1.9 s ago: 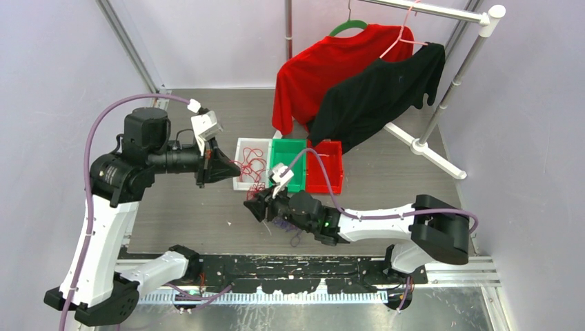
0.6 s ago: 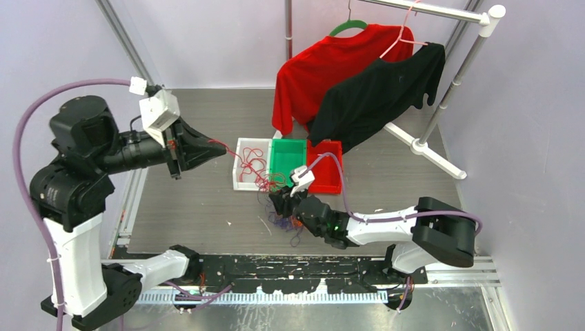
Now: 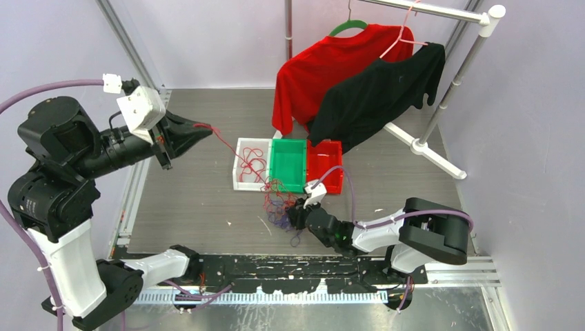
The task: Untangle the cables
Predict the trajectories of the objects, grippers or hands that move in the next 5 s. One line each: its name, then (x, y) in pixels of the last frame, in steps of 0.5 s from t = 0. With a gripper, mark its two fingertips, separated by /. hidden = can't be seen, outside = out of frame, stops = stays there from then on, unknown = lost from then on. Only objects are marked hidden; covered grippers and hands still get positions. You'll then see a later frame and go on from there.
long red cable: (259, 177) (235, 140) (231, 152) (227, 164) (223, 173) (220, 177) (219, 178) (219, 178) (230, 169) (242, 158) (245, 154)
short red cable: (280, 203) (287, 208) (281, 213) (276, 217) (272, 220) (272, 220) (271, 220) (271, 220) (274, 219) stops
orange cable: (292, 207) (293, 211) (297, 215) (301, 219) stops
robot's left gripper: (212, 125)/(213, 127) (153, 49)/(155, 49) (117, 35)/(119, 36) (180, 71)/(181, 72) (187, 85)/(188, 86) (185, 90)/(186, 91) (186, 92)/(187, 93) (186, 92)/(187, 93) (184, 92)/(185, 93) (150, 72)/(151, 73) (148, 54)/(149, 55)
robot's right gripper: (287, 207)/(291, 206) (295, 210)/(299, 209) (300, 205)/(308, 202) (257, 196)/(270, 185) (236, 202)/(246, 192) (228, 207)/(238, 195) (234, 204)/(245, 192) (224, 205)/(230, 197) (228, 200)/(228, 199) (286, 190)/(286, 190) (301, 190)/(301, 190)

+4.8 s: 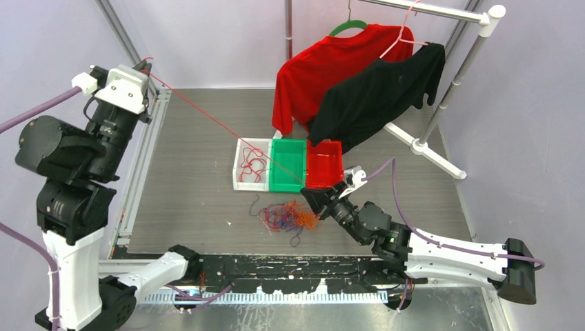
long red cable: (250, 151) (235, 161) (221, 171) (224, 182) (233, 192) (242, 202) (244, 210) (246, 214) (244, 215) (240, 198) (236, 186)
short red cable: (280, 217) (275, 219) (270, 222) stops
robot's left gripper: (144, 60)/(146, 61) (124, 38)/(126, 39) (138, 41)/(140, 42) (135, 43)/(137, 44) (139, 52)/(141, 53) (220, 147)/(224, 151) (243, 180)/(249, 191) (245, 187)/(248, 195) (244, 182)/(244, 183) (240, 162)/(241, 163) (230, 138)/(231, 139)
robot's right gripper: (302, 189)/(303, 189) (290, 204)/(301, 198) (239, 196)/(256, 177) (222, 201)/(238, 182) (227, 198)/(230, 195) (240, 186)/(241, 186) (240, 187)/(241, 187) (241, 188)/(241, 188) (238, 189)/(238, 189) (232, 194)/(239, 187) (236, 193)/(244, 186)

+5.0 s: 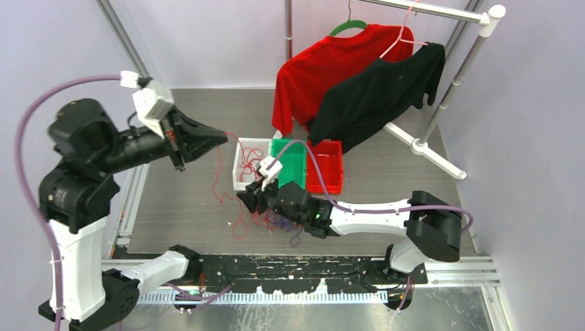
long red cable: (236, 185) (227, 169) (220, 151) (209, 132) (181, 118) (159, 118) (155, 127) (187, 136) (212, 129) (208, 150) (207, 153)
short red cable: (268, 219) (271, 218) (270, 216) (270, 214) (273, 214) (276, 214) (280, 213) (275, 214) (278, 217) (277, 217) (273, 219)
purple cable: (287, 224) (290, 226) (286, 223) (282, 220) (280, 217) (281, 215) (287, 215) (293, 218) (298, 218) stops
robot's left gripper: (227, 134)/(228, 135) (201, 96)/(202, 97) (179, 44)/(180, 45) (138, 1)/(140, 2) outside outside outside (143, 9)/(145, 10) (172, 34)/(173, 35) (163, 43)/(165, 44) (165, 44)/(167, 45)
robot's right gripper: (237, 194)/(245, 187) (251, 201)/(259, 195) (262, 212)/(272, 204) (269, 213)/(275, 209) (274, 218)/(280, 213) (282, 216)/(282, 216) (292, 215)/(298, 213) (250, 187)/(264, 176) (235, 205)/(245, 192) (242, 203)/(254, 189) (247, 204)/(259, 189)

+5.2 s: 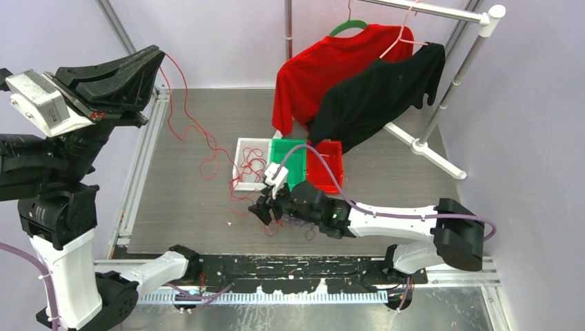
long red cable: (207, 149) (207, 154) (206, 157) (204, 157) (200, 154) (201, 149) (205, 146) (207, 143) (210, 140) (208, 127) (195, 117)
robot's left gripper: (163, 44)/(165, 45) (160, 44)/(162, 45) (161, 44)/(162, 45) (160, 45)/(161, 46) (151, 49)/(153, 50) (149, 42)/(151, 43) (144, 34)/(146, 36) (162, 12)/(163, 13) outside outside outside
robot's right gripper: (249, 208)/(260, 191) (245, 204)/(256, 187) (236, 210)/(246, 191) (222, 209)/(230, 194) (227, 200)/(227, 200) (241, 213)/(243, 210) (249, 215)/(249, 214) (256, 228)/(256, 228) (265, 232)/(265, 231) (275, 230)/(276, 229) (272, 219)/(281, 204)

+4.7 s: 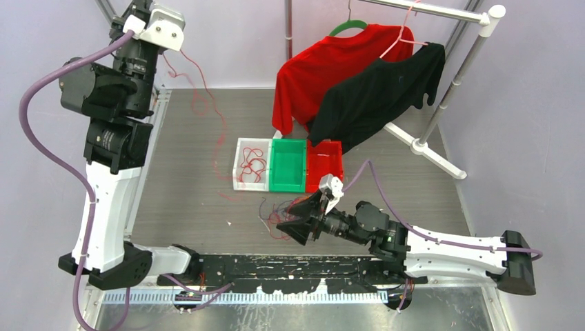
long red cable: (207, 120) (187, 115) (208, 110) (215, 107) (221, 113) (244, 117) (257, 122) (253, 132) (256, 134) (251, 138) (251, 146)
robot's left gripper: outside outside outside (200, 14)/(202, 14) (216, 21)/(217, 22) (245, 21)/(246, 22) (252, 37)/(253, 38) (250, 11)/(251, 12) (256, 29)/(257, 30) (255, 47)/(256, 48) (259, 81)/(260, 82)
robot's right gripper: (277, 225)/(284, 209) (269, 219)/(279, 205) (271, 215)/(283, 202) (283, 208)/(294, 197) (285, 209)/(296, 198) (285, 209)/(297, 199) (288, 209)/(299, 199) (289, 210)/(300, 201) (292, 210)/(302, 201) stops

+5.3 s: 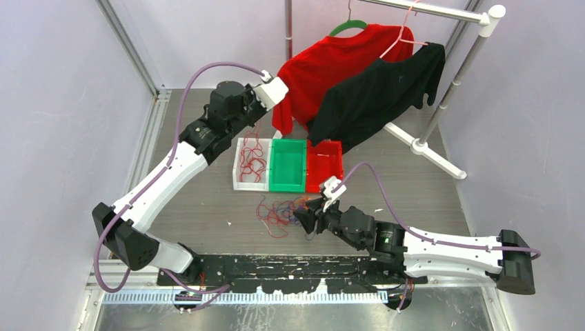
long red cable: (250, 151) (250, 158) (251, 162) stops
short red cable: (274, 218) (274, 218) (274, 218) (274, 218) (274, 218) (274, 218) (275, 209) (277, 197) (277, 186) (272, 183) (268, 180)
robot's left gripper: (260, 99)/(260, 100) (254, 127)/(254, 128) (259, 136)/(260, 136) (255, 148)/(259, 152) (244, 123)/(262, 141) (216, 127)/(236, 143) (218, 136)/(237, 152) (224, 142)/(240, 160) (245, 165)/(250, 188) (259, 180)/(258, 202) (263, 181)/(264, 186)
robot's right gripper: (294, 212)/(305, 203) (294, 210)/(305, 201) (296, 203)/(308, 196) (296, 202)/(308, 195) (282, 209)/(298, 197) (274, 223)/(284, 210) (280, 230)/(285, 224) (281, 214)/(281, 214) (273, 189)/(273, 189) (261, 178)/(261, 178) (255, 169)/(255, 169)

